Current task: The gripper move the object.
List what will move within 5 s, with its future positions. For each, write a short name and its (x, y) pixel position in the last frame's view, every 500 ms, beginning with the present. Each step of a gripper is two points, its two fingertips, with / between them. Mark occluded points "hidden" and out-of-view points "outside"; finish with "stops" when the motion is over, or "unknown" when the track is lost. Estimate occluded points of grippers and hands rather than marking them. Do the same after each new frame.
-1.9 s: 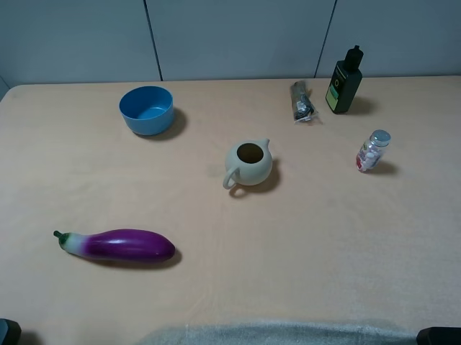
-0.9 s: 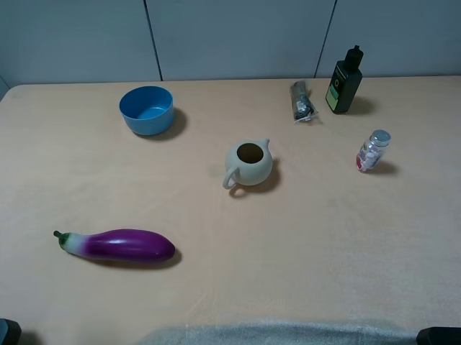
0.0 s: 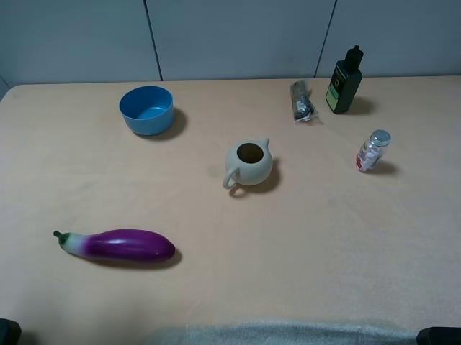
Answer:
black robot gripper: outside outside (87, 93)/(86, 90) (141, 93)/(141, 90) (231, 94)/(232, 90) (303, 110)/(306, 107) (350, 133)/(353, 130) (374, 155)/(380, 149) (375, 167)/(395, 153) (373, 172)/(398, 153) (368, 173)/(393, 151)

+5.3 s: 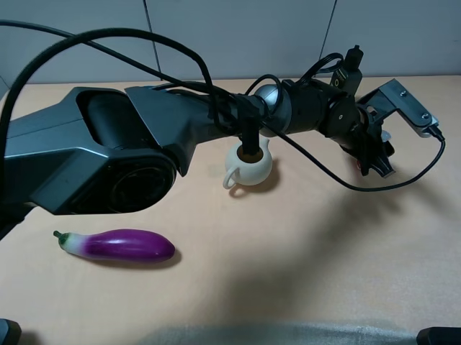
small clear candy bottle with silver cap: (372, 151) (371, 149) (372, 147) (374, 143) (368, 138) (344, 131) (336, 118) (331, 104) (321, 86) (275, 78) (195, 90)
black robot gripper: (365, 174)/(390, 150) (366, 173)/(387, 148) (368, 168)/(386, 144) (372, 159)/(386, 140) (370, 149)/(378, 133) (352, 136)/(349, 121) (346, 122)/(339, 107) (343, 109)/(332, 93) (335, 88)/(322, 74) (289, 77)/(274, 66) (207, 89)/(191, 76)

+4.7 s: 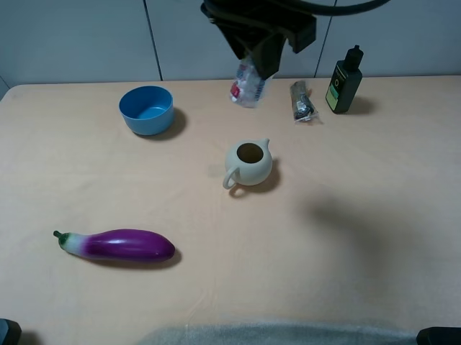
small clear candy bottle with silver cap: (254, 78) (163, 96) (92, 110) (54, 101) (49, 93) (61, 95) (65, 96) (73, 87) (82, 93) (89, 99) (93, 102)
black robot gripper: (267, 77)/(251, 65) (174, 96)/(159, 82) (102, 110)/(88, 96) (65, 102)/(50, 88) (60, 94)/(44, 82) (71, 96)/(54, 86) (74, 98)/(58, 88) (82, 88)/(66, 79) (89, 96)/(74, 86) (96, 104)/(82, 92) (101, 108)/(86, 92)

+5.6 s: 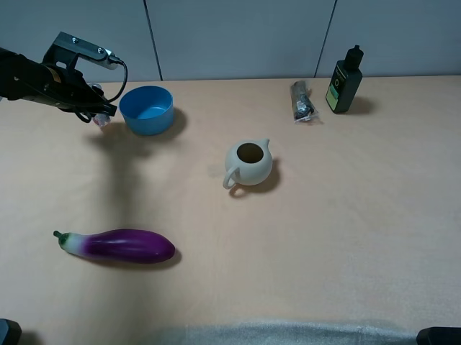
small clear candy bottle with silver cap: (97, 106) (100, 110) (102, 114) stops
black robot gripper: (107, 114)/(92, 91) (109, 114)/(93, 92) (110, 114)/(94, 93) (110, 111)/(93, 92) (99, 104)/(83, 92) (91, 98)/(79, 91) (85, 83)/(80, 79) (55, 80)/(51, 77) (19, 80)/(16, 77) outside outside

